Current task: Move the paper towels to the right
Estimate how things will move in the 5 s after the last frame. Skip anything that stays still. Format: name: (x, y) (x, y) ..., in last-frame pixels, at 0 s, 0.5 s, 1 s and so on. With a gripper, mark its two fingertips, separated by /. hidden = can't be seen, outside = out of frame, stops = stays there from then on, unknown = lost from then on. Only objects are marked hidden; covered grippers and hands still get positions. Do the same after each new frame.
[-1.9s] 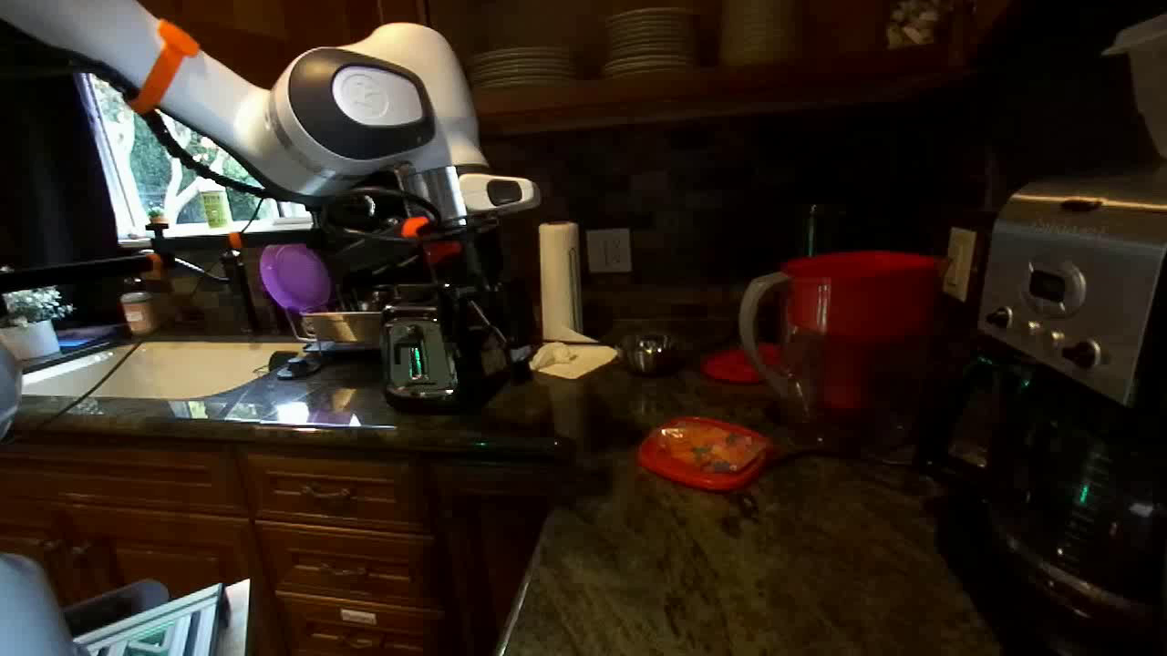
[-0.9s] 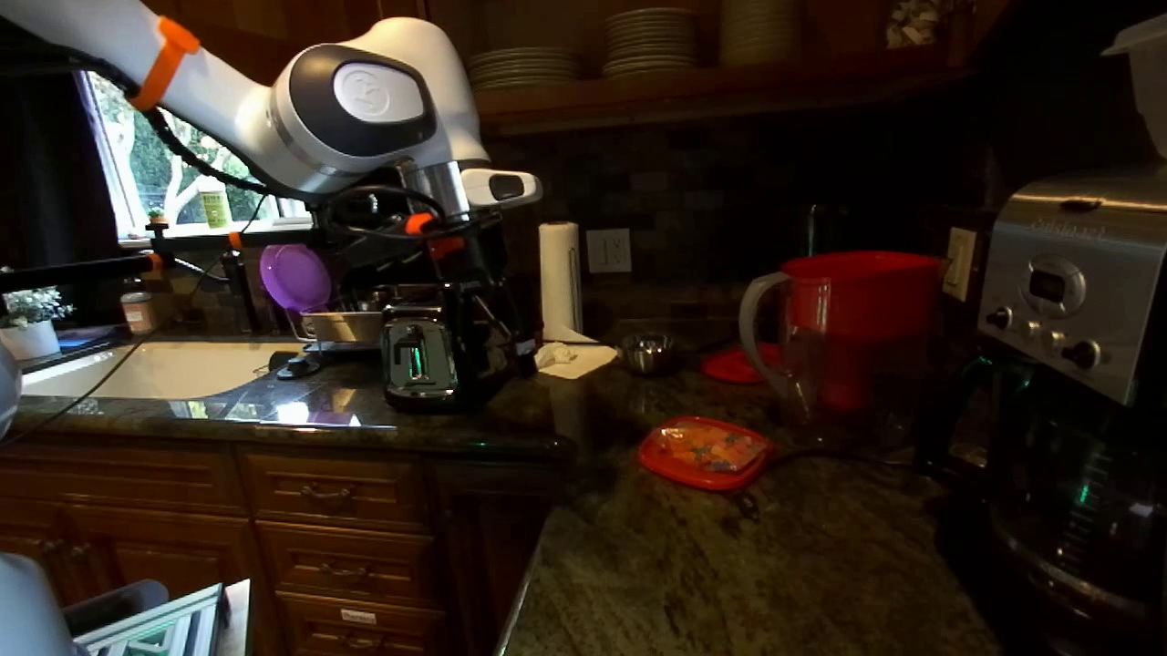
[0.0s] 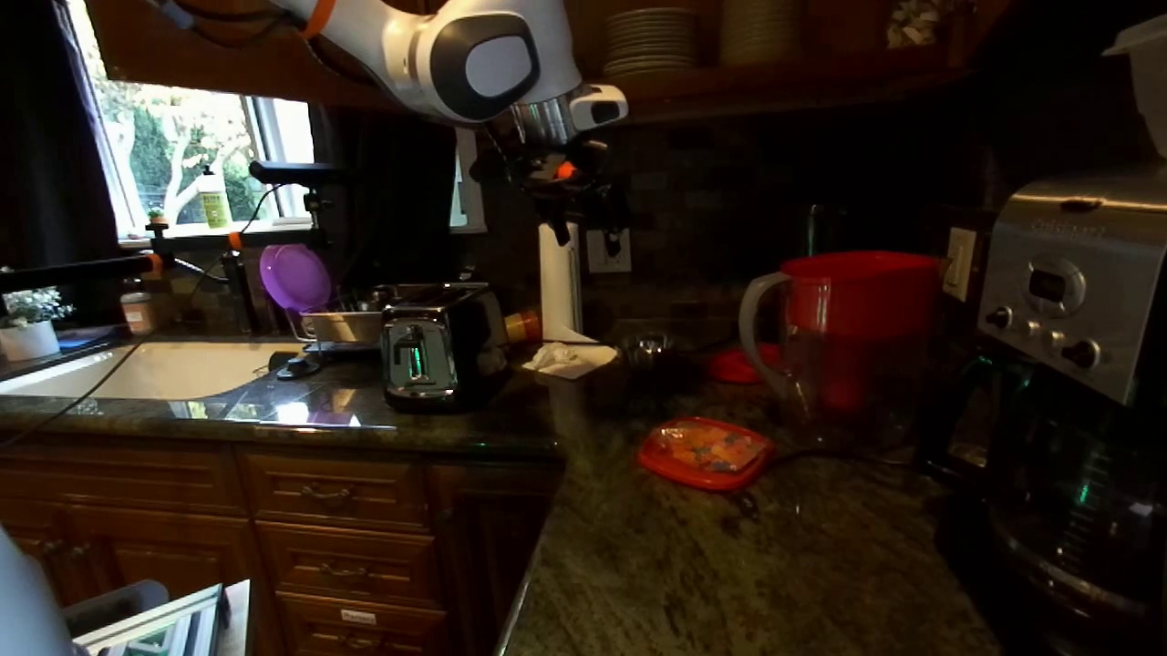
gripper: (616, 252)/(569, 244) (629, 248)/(586, 234) (603, 263)/(565, 243) (596, 272)/(561, 251) (589, 278)/(553, 262) (590, 282)/(554, 271) (600, 281)/(565, 273) (608, 276)/(577, 270) (595, 275)/(581, 272) (588, 273)/(586, 272) (596, 252)/(593, 251)

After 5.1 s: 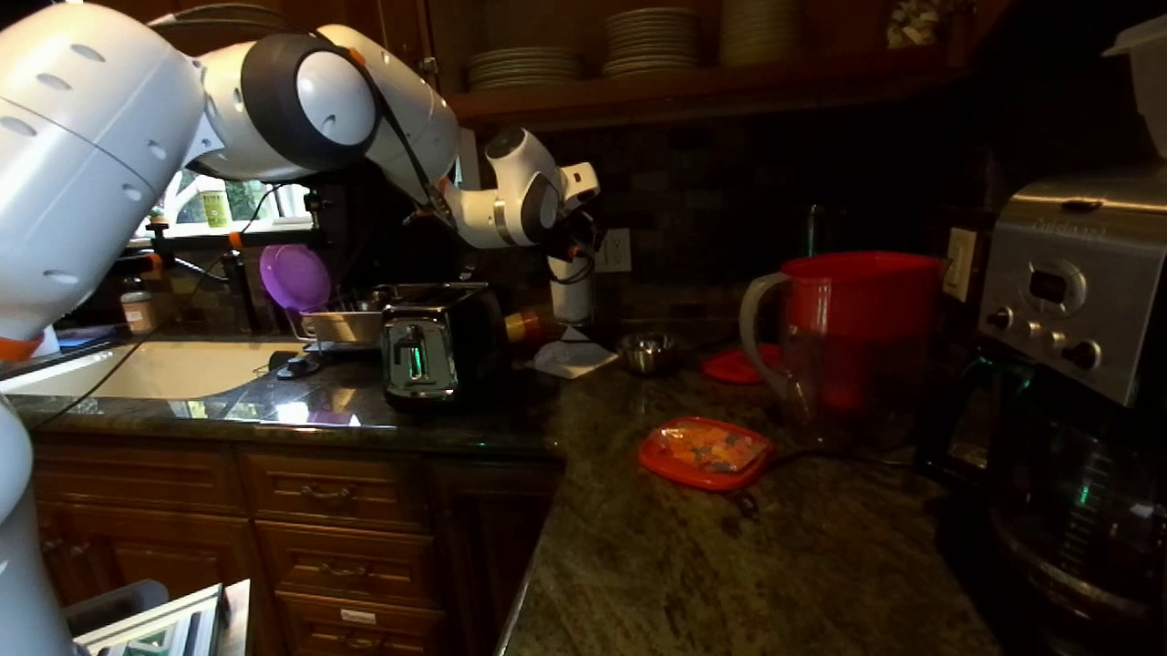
paper towel roll on metal holder: (569, 268) (565, 252) (565, 242) (588, 268) (612, 294) (612, 292) (604, 281) (599, 271) (632, 290) (678, 339) (778, 428)
gripper: (598, 246)/(595, 245) (593, 224)/(590, 223) (600, 219)/(597, 217) (621, 208)/(617, 207) (648, 273)/(645, 272) (601, 250)/(599, 249) (613, 236)/(611, 235) (592, 248)/(594, 245) (604, 266)/(608, 262) (628, 328)/(637, 321) (653, 492)/(675, 478)

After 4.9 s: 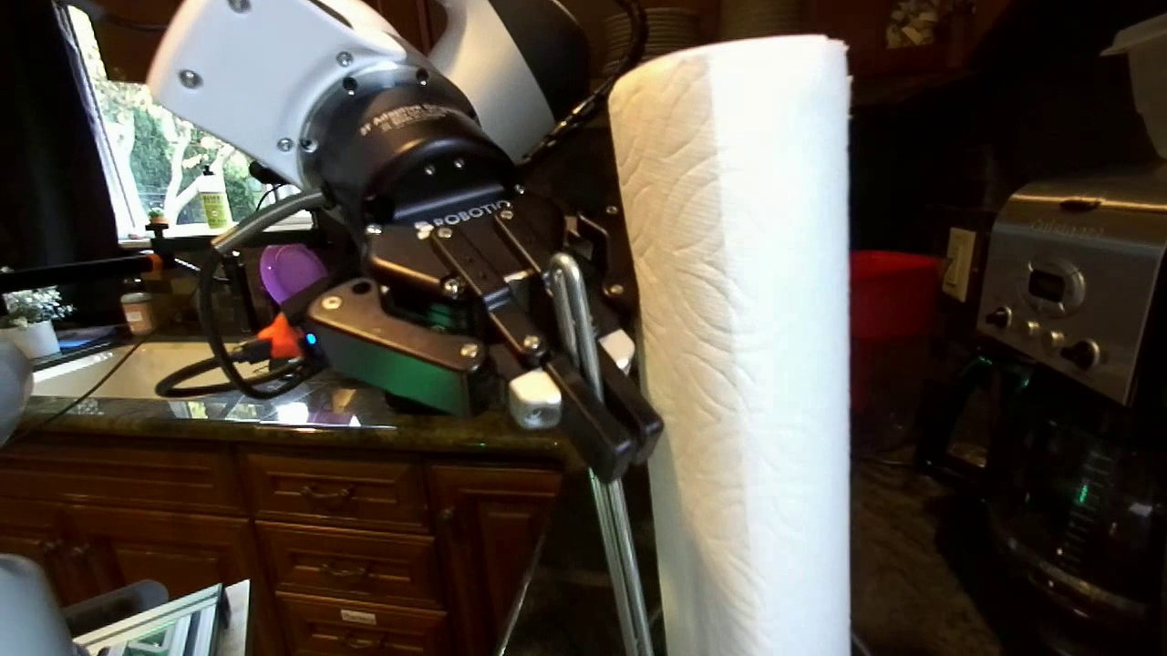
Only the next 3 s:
paper towel roll on metal holder: (740, 415) (881, 462) (1020, 512) (1112, 555) (1136, 588) (1132, 612) (1084, 616)
gripper: (639, 450)/(658, 438) (769, 533)/(789, 519) (996, 569)/(1008, 556) outside outside outside (1077, 480)/outside

